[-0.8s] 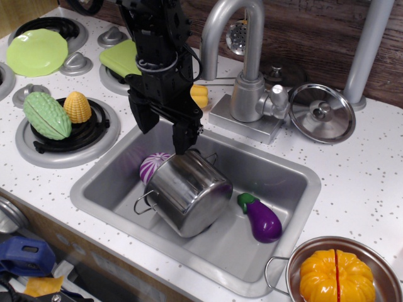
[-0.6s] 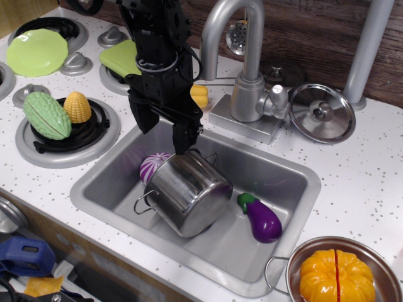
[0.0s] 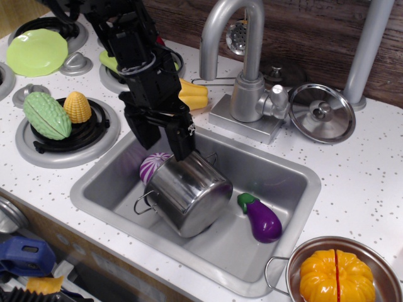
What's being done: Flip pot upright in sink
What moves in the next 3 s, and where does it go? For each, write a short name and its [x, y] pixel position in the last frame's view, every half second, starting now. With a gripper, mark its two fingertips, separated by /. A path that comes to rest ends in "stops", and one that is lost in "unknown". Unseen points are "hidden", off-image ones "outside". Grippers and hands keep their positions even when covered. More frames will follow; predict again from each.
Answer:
black robot gripper: [149, 147]/[181, 159] [155, 154]/[179, 153] [162, 161]/[183, 153] [169, 168]/[190, 156] [174, 169]/[191, 158] [178, 169]/[189, 160] [181, 169]/[188, 161]

